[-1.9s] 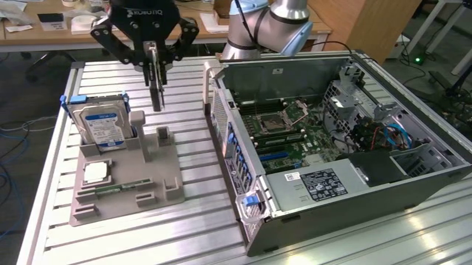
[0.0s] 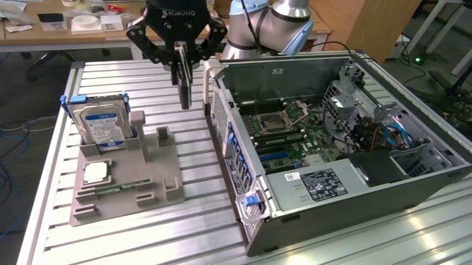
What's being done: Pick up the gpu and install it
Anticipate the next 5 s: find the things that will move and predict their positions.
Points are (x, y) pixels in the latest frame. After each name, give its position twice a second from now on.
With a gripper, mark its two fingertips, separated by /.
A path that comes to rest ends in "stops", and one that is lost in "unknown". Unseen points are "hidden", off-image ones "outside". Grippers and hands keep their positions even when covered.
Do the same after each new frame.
graphics card: (183, 77) (190, 76) (197, 76) (205, 76) (212, 76) (216, 76) (218, 76) (218, 76) (219, 76) (221, 76) (225, 76)
gripper: (188, 80)/(176, 81) (195, 80)/(183, 81) (202, 80)/(191, 80) (209, 79)/(198, 80) (215, 80)/(204, 80) (219, 80)/(208, 80) (219, 80)/(209, 80) (219, 80)/(209, 80) (219, 80)/(209, 80) (221, 80)/(210, 80) (225, 80)/(214, 81)

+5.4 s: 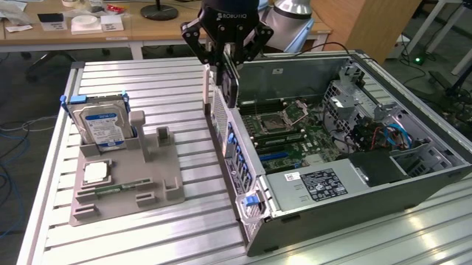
graphics card: (228, 76) (234, 76) (241, 76) (249, 76) (257, 76) (265, 75) (273, 75) (282, 74) (291, 74) (299, 73) (306, 72)
gripper: (228, 81)/(217, 82) (233, 81)/(222, 82) (240, 81)/(230, 81) (248, 80)/(238, 81) (255, 80)/(245, 81) (262, 79)/(253, 80) (270, 79)/(261, 80) (279, 79)/(270, 79) (287, 78)/(278, 79) (295, 78)/(287, 78) (303, 77)/(294, 78)

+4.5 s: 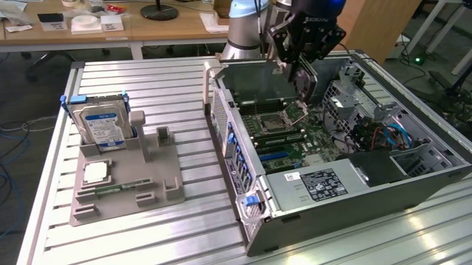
graphics card: (299, 73) (306, 72) (313, 72) (320, 71) stops
gripper: (295, 78)/(287, 78) (303, 77)/(294, 78) (310, 77)/(302, 78) (319, 77)/(310, 77) (325, 77)/(316, 77) stops

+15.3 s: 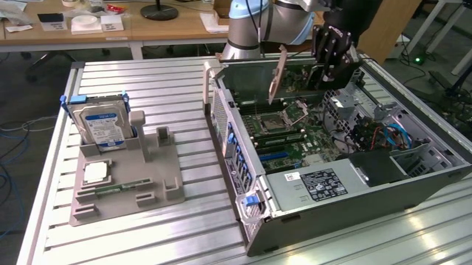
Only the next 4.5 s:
graphics card: (315, 77) (314, 81) (312, 84) (311, 87) (309, 91) (307, 94) (305, 98) (300, 103) (297, 107) (294, 110)
gripper: (316, 82)/(320, 88) (314, 86)/(318, 92) (313, 89)/(317, 95) (311, 93)/(315, 98) (308, 94)/(311, 100) (307, 97)/(311, 103) (305, 102)/(309, 108) (300, 106)/(304, 112) (299, 110)/(303, 116) (297, 113)/(300, 119)

